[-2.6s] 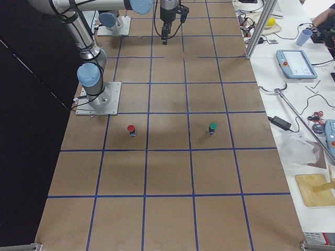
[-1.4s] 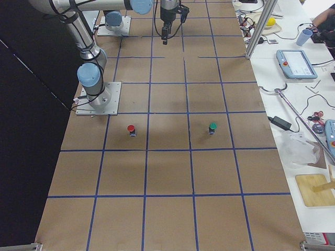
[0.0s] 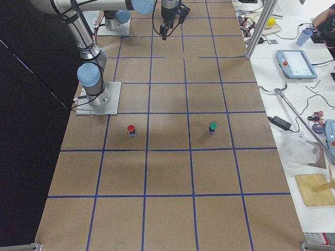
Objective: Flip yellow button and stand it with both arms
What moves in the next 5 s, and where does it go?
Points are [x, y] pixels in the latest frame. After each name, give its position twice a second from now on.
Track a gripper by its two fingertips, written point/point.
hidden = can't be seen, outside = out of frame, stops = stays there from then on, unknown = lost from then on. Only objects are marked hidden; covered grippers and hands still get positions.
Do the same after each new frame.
robot's left gripper: [170, 1]/[169, 6] [170, 4]/[169, 9] [170, 6]/[169, 10] [170, 7]/[170, 9] [173, 5]/[173, 7] [177, 5]/[177, 5] [178, 2]/outside outside outside stops
robot's right gripper: [171, 30]/[164, 40] [174, 26]/[166, 37] [176, 24]/[166, 34] [178, 21]/[167, 31] [182, 16]/[169, 25] [184, 13]/[171, 20] [186, 10]/[172, 16] [186, 3]/[172, 8] [184, 0]/[169, 5] outside outside

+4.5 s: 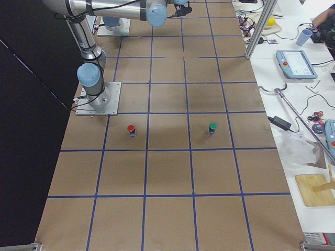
yellow push button: hidden hidden hidden hidden hidden hidden hidden hidden hidden [172, 81] [173, 94]
robot's left gripper: outside outside outside outside outside outside [176, 0]/outside [172, 7]/[174, 2] [177, 0]/[177, 2] outside outside
robot's right gripper: outside outside outside outside outside outside outside/[182, 1] [192, 20]/[185, 23] [187, 48]/[181, 52] [176, 76]/[170, 78] [175, 99]/[169, 100]

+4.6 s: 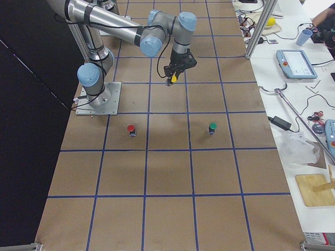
yellow push button: [172, 81] [173, 98] [175, 115] [176, 125] [175, 127] [172, 127] stops
robot's right gripper: [175, 81]/[169, 83] [175, 102]/[169, 103] [177, 117]/[171, 118] [179, 126]/[173, 127] [178, 127]/[172, 127] [176, 126]/[170, 127] [180, 121]/[166, 123] [180, 105]/[167, 109] [185, 80]/[174, 86] [178, 44]/[172, 52] [169, 32]/[165, 41]

